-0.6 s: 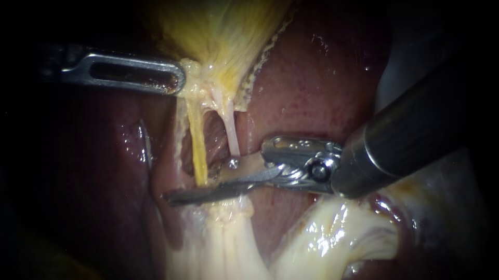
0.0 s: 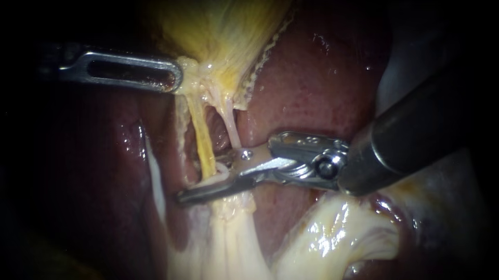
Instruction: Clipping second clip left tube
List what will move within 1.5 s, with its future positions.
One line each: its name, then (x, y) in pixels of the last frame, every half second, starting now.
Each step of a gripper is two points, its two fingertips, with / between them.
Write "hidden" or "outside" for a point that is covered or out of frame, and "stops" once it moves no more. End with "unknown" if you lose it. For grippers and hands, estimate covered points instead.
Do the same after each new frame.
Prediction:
white surgical clip: (207, 179) (219, 173) (213, 182) (211, 187)
right gripper: (177, 198)/(189, 177) (189, 199)/(200, 167) (191, 210)/(187, 171) (190, 213)/(180, 177)

